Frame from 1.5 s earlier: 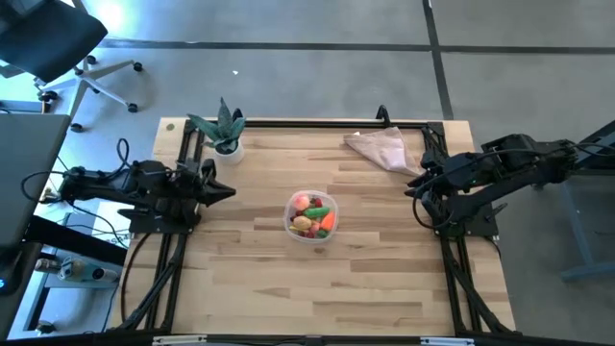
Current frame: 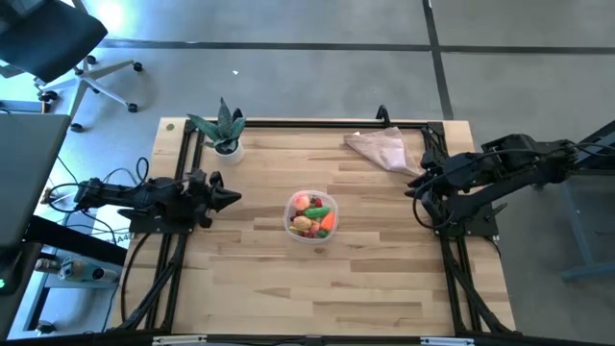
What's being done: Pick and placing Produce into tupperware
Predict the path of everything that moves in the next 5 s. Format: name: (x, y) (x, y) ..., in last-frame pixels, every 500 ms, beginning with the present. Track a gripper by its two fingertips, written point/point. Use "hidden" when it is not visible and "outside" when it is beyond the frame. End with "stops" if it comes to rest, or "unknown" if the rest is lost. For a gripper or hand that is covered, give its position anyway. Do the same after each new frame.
robot's right gripper: (406, 194)/(408, 187) (406, 194)/(408, 187) (384, 173)/(388, 165) (365, 184)/(368, 175) (444, 130)/(444, 123) (453, 145)/(452, 142) (419, 171)/(419, 171) (396, 190)/(396, 190) (386, 201)/(386, 201) stops

